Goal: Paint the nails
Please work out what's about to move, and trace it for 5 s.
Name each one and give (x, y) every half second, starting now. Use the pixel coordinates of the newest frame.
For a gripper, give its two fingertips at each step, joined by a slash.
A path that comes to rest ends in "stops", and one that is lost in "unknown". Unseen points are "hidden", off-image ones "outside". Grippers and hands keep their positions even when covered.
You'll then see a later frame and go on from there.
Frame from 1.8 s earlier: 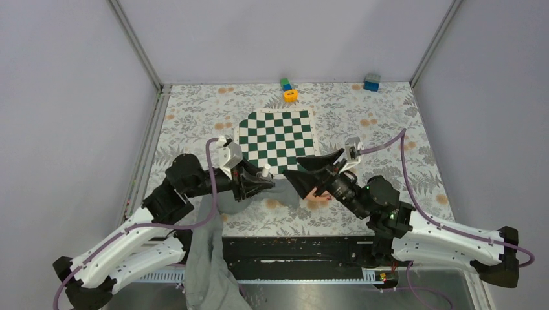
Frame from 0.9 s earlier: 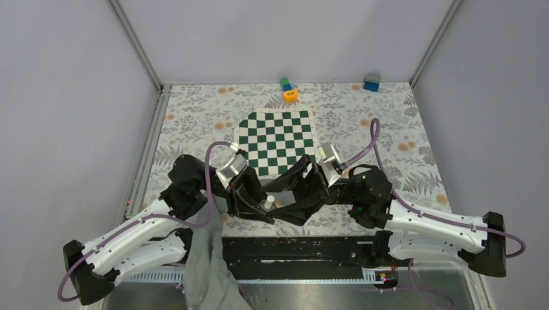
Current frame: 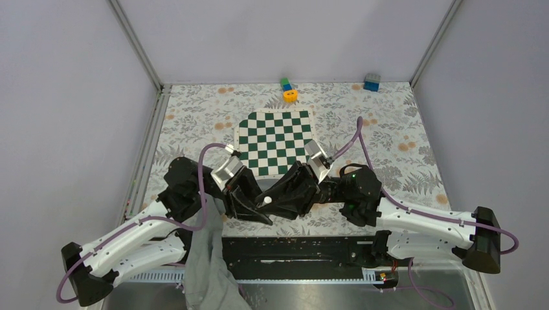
nail polish bottle with white cap: (266, 202) (265, 190) hidden hidden hidden (272, 198) (269, 201) (269, 194) (266, 184) (260, 174) (258, 172)
robot's left gripper: (277, 215)/(274, 221) (277, 206)/(275, 212) (269, 175)/(271, 180) (257, 169)/(261, 172) (271, 176)/(273, 181) (281, 207)/(279, 212) (278, 213)/(275, 219) (278, 212)/(275, 218) (279, 189)/(279, 194) (266, 171)/(269, 175) (267, 171)/(270, 175)
robot's right gripper: (259, 208)/(255, 199) (257, 198)/(256, 192) (248, 167)/(250, 164) (246, 159)/(250, 159) (262, 156)/(280, 151) (286, 200)/(287, 175) (271, 216)/(265, 193) (263, 199)/(263, 197) (265, 178)/(266, 175) (256, 161)/(259, 160) (254, 162)/(273, 156)

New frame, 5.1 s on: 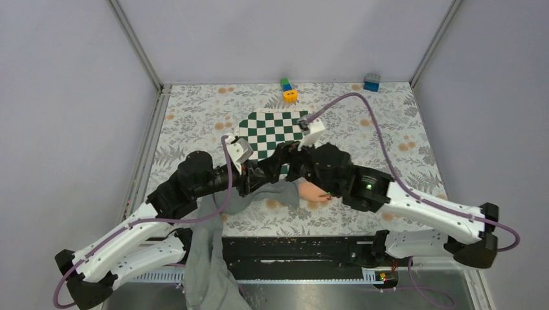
nail polish bottle with white cap: (258, 172) (274, 195) (274, 205) (272, 203) (271, 194) hidden (269, 179) (266, 181) (266, 182) (273, 178) (311, 162)
robot's left gripper: (270, 173)/(272, 177) (282, 203)/(281, 209) (281, 215)/(278, 220) (281, 217)/(278, 222) (280, 198)/(279, 203) (275, 186)/(276, 191) (275, 182)/(277, 187) (275, 182)/(278, 187) (274, 183)/(276, 188) (268, 169)/(280, 195) (247, 141)/(267, 158)
robot's right gripper: (259, 161)/(280, 154) (291, 190)/(299, 165) (274, 218)/(269, 192) (267, 206)/(267, 202) (264, 186)/(265, 183) (264, 179)/(279, 168) (278, 173)/(292, 166) (266, 176)/(275, 171) (267, 176)/(270, 175) (275, 170)/(278, 169) (314, 157)/(318, 156)

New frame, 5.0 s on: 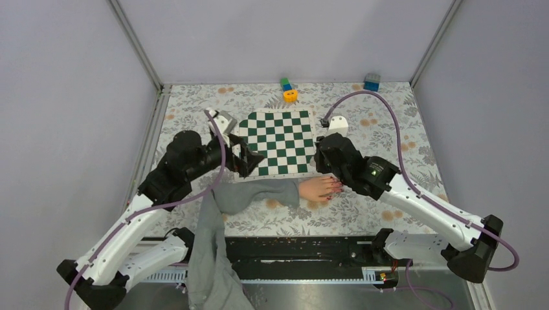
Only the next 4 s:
nail polish bottle with white cap: (314, 161) hidden hidden hidden hidden hidden hidden (330, 158) (330, 158)
robot's left gripper: (244, 140)/(264, 156) (205, 135)/(231, 140) (201, 134)/(227, 139) (201, 134)/(228, 139) (202, 134)/(229, 139) (203, 134)/(229, 140) (202, 138)/(228, 138) (174, 146)/(201, 140) (160, 145)/(189, 138)
robot's right gripper: (316, 156)/(320, 156) (332, 150)/(336, 149) (326, 150)/(330, 150) (329, 156)/(333, 156) (325, 156)/(336, 156) (320, 157)/(343, 157) (331, 149)/(355, 151) (362, 142)/(388, 148) (377, 141)/(406, 145)

